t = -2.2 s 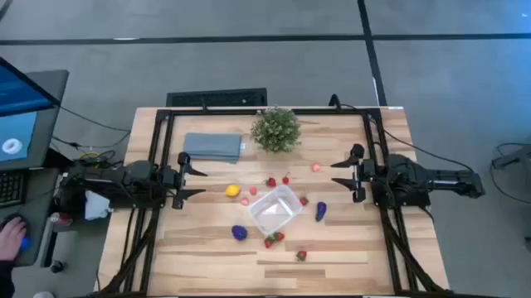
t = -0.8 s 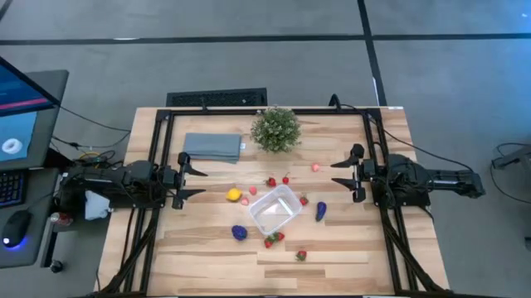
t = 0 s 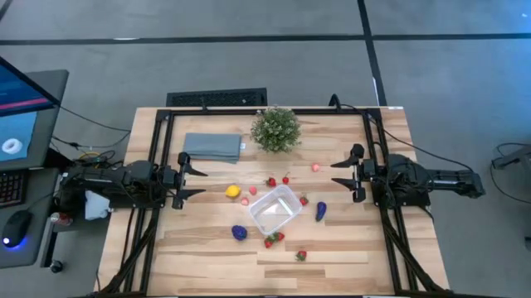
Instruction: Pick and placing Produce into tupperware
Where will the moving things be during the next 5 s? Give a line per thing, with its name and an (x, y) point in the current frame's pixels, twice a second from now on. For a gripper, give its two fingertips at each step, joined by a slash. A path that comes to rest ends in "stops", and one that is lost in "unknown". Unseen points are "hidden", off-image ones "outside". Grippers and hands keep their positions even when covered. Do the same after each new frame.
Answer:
robot's left gripper: (208, 176)/(207, 190) (208, 176)/(207, 190) (208, 176)/(207, 190) (208, 176)/(207, 190) (208, 176)/(207, 190) (208, 176)/(207, 190) (208, 175)/(207, 188) (205, 162)/(208, 174) (206, 180)/(204, 194) (205, 188)/(200, 201) (208, 176)/(206, 189)

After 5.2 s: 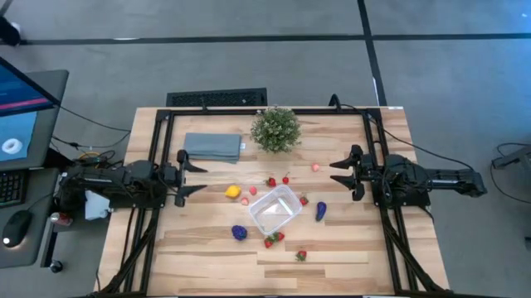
robot's left gripper: (208, 171)/(208, 184) (214, 171)/(215, 183) (223, 173)/(224, 184) (226, 177)/(228, 188) (231, 179)/(233, 191) (232, 181)/(233, 193) (232, 180)/(234, 191) (235, 181)/(236, 192) stops

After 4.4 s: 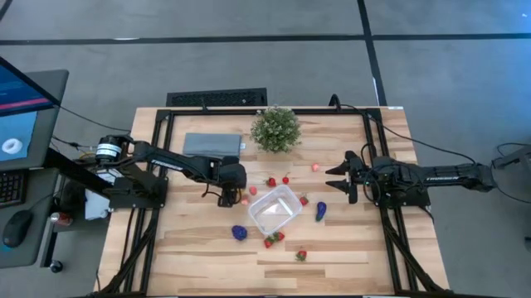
yellow lemon: (233, 191) (233, 191) (233, 191) (234, 190) (235, 189) (235, 189) (237, 180) (245, 186) (256, 193) (268, 200) (273, 202)
robot's left gripper: (240, 180)/(238, 191) (239, 180)/(238, 191) (238, 181)/(237, 191) (238, 181)/(237, 191) (238, 181)/(237, 191) (239, 180)/(239, 190) (240, 174)/(239, 184) (248, 181)/(246, 193) (259, 186)/(256, 197) (273, 195)/(269, 206) (280, 194)/(275, 205)

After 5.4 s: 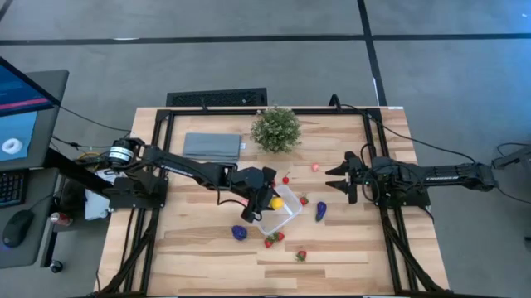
yellow lemon: (275, 203) (270, 206) stops
robot's left gripper: (279, 197)/(274, 207) (272, 201)/(267, 211) (266, 204)/(261, 214) (268, 203)/(263, 215) (267, 201)/(261, 213) (245, 212)/(242, 225) (234, 219)/(234, 232) (235, 214)/(236, 227) (238, 222)/(235, 235) stops
robot's right gripper: (325, 183)/(325, 172) (325, 183)/(325, 172) (325, 183)/(325, 172) (325, 183)/(325, 172) (325, 183)/(325, 172) (325, 183)/(325, 172) (325, 183)/(325, 172) (330, 190)/(326, 176) (335, 199)/(329, 186) stops

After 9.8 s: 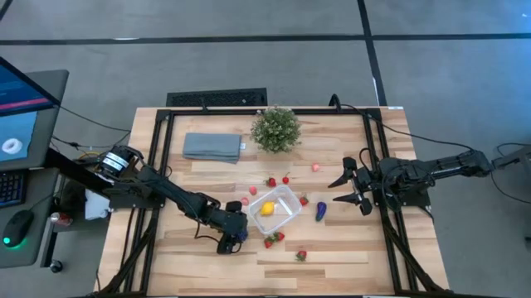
purple grape bunch: (240, 233) (247, 220) (255, 206) (266, 205) (270, 206) (270, 206) (268, 206) (267, 211) (269, 223) stops
robot's left gripper: (245, 230)/(242, 241) (249, 218)/(246, 231) (261, 199)/(259, 213) (274, 199)/(272, 213) (276, 201)/(274, 214) (275, 200)/(273, 213) (274, 200)/(271, 213) (273, 199)/(270, 215) (273, 199)/(270, 216) (263, 196)/(260, 214) (247, 199)/(245, 217)
robot's right gripper: (333, 200)/(328, 187) (333, 200)/(328, 187) (333, 200)/(328, 187) (333, 200)/(328, 187) (333, 200)/(328, 187) (333, 200)/(328, 187) (333, 200)/(328, 187) (333, 200)/(328, 187) (332, 199)/(328, 187) (331, 205)/(328, 194) (324, 212)/(320, 201)

